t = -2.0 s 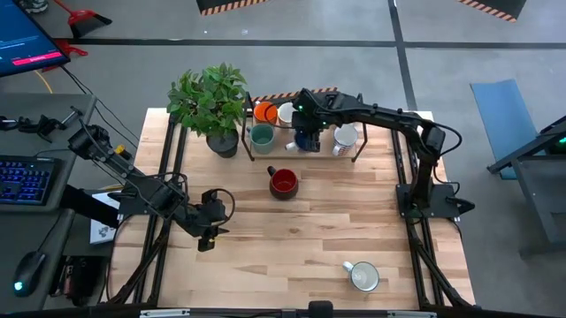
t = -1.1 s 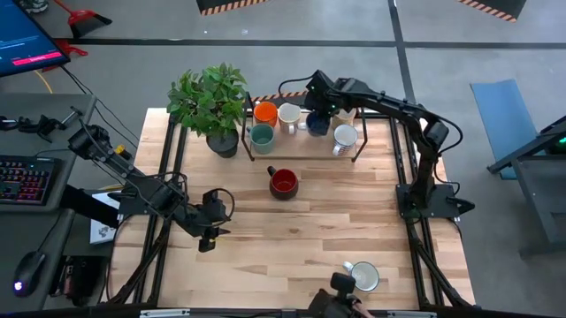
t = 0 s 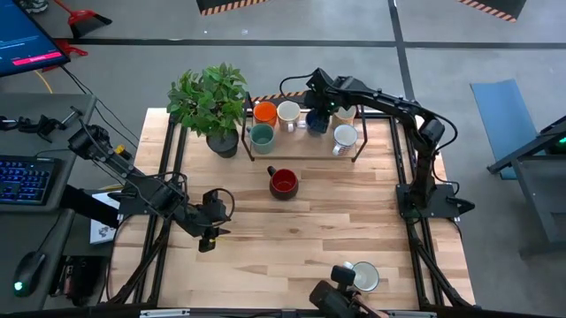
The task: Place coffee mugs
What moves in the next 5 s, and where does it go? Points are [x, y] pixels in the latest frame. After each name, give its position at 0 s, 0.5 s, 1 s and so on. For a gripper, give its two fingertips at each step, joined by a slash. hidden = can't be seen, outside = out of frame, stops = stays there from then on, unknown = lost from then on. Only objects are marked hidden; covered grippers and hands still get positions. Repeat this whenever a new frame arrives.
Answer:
robot's right gripper: [318, 113]/[318, 113] [318, 113]/[318, 113] [316, 113]/[318, 109] [317, 108]/[318, 104] [326, 143]/[328, 141] [341, 189]/[340, 185] [370, 232]/[374, 224] [367, 266]/[369, 258] [363, 272]/[365, 264] [361, 271]/[362, 270] [349, 259]/[349, 259]

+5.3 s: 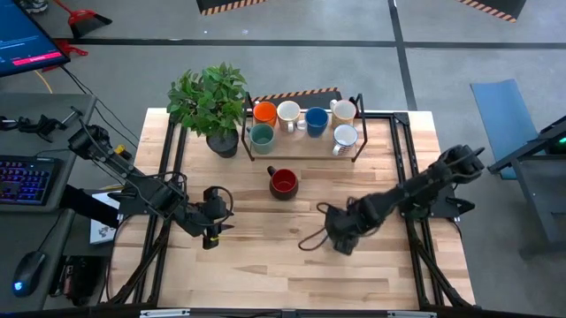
white enamel mug with dark rim: hidden [325, 194] [312, 146] [307, 141] [313, 141] [317, 141] [317, 141] [318, 143] [318, 144] [317, 142] [316, 140]
robot's right gripper: [340, 232]/[341, 232] [326, 190]/[326, 190] [311, 137]/[311, 137] [304, 132]/[304, 132] [312, 136]/[312, 135] [315, 134]/[315, 134] [317, 136]/[317, 136] [316, 138]/[316, 136] [317, 136]/[318, 132] [316, 133]/[317, 129] [318, 128]/[318, 124]

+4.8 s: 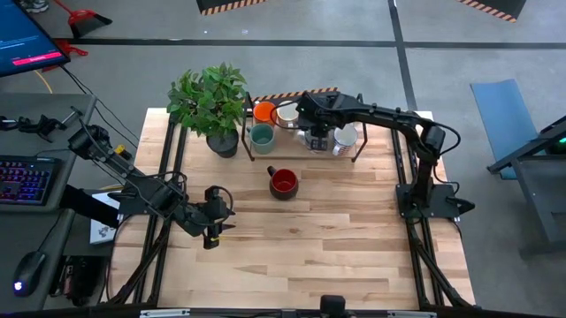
robot's right gripper: [315, 129]/[315, 125] [317, 128]/[318, 124] [319, 126]/[320, 123] [308, 131]/[309, 128] [297, 138]/[298, 134] [298, 138]/[299, 134] [303, 139]/[304, 135] [307, 137]/[307, 134] [307, 137]/[308, 133] [300, 135]/[301, 131] [317, 174]/[318, 170]

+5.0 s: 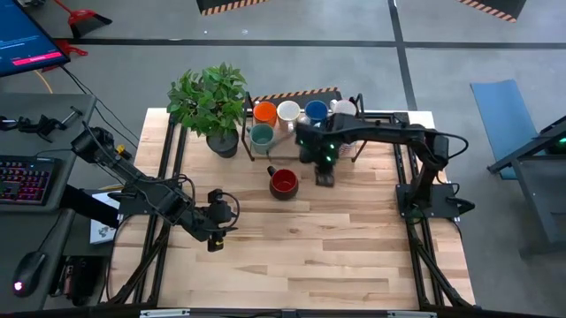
black mug with red interior: [283, 184] [283, 184] [283, 184] [283, 184] [283, 184] [283, 184] [283, 186] [283, 187] [278, 189] [268, 198] [269, 202]
robot's left gripper: [237, 218]/[237, 228] [239, 218]/[239, 229] [244, 217]/[245, 227] [267, 198]/[269, 208] [285, 185]/[285, 195] [284, 186]/[284, 196] [276, 187]/[273, 196] [277, 188]/[273, 195] [280, 198]/[279, 198] [277, 204]/[277, 204] [280, 201]/[282, 202]
robot's right gripper: [317, 174]/[318, 170] [356, 210]/[357, 206] [343, 224]/[342, 220] [339, 209]/[339, 205] [340, 209]/[340, 205] [341, 209]/[341, 205] stops

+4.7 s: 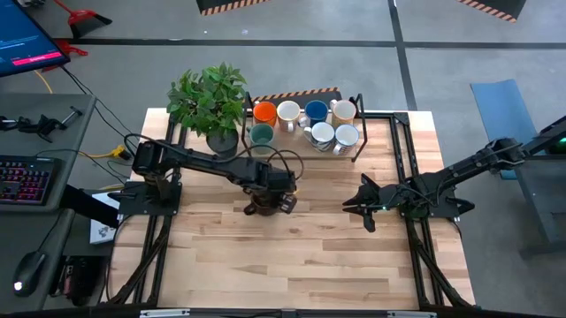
black mug with red interior: [264, 201] [272, 202] [282, 201] [287, 198] [287, 198] [287, 198] [287, 198] [287, 198] [291, 195] [298, 189] [300, 187]
robot's left gripper: [277, 204]/[277, 204] [285, 200]/[289, 202] [292, 192]/[297, 196] [303, 190]/[305, 196] [261, 201]/[259, 209] [226, 196]/[226, 205] [222, 209]/[221, 218] [223, 211]/[223, 219] [227, 211]/[226, 219] stops
robot's right gripper: [342, 209]/[342, 206] [344, 212]/[344, 208] [345, 212]/[345, 208] [345, 212]/[345, 208] [332, 207]/[331, 201] [298, 199]/[298, 192] [284, 210]/[284, 204] [289, 207]/[288, 200] [289, 203]/[289, 197] [297, 198]/[297, 192] [303, 196]/[303, 196]

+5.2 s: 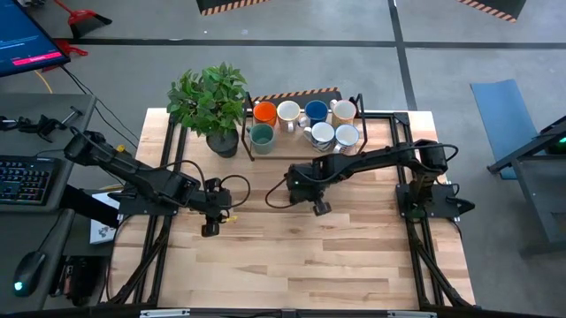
black mug with red interior: [301, 186] [296, 178] [291, 157] [290, 147] [291, 145] stops
robot's right gripper: [305, 196]/[305, 195] [300, 182]/[300, 182] [300, 162]/[300, 162] [300, 158]/[300, 158] [299, 158]/[299, 158] [300, 155]/[300, 155] [300, 156]/[300, 156] [297, 155]/[296, 153] [296, 154]/[295, 150] [292, 149]/[290, 144] [307, 159]/[306, 154]

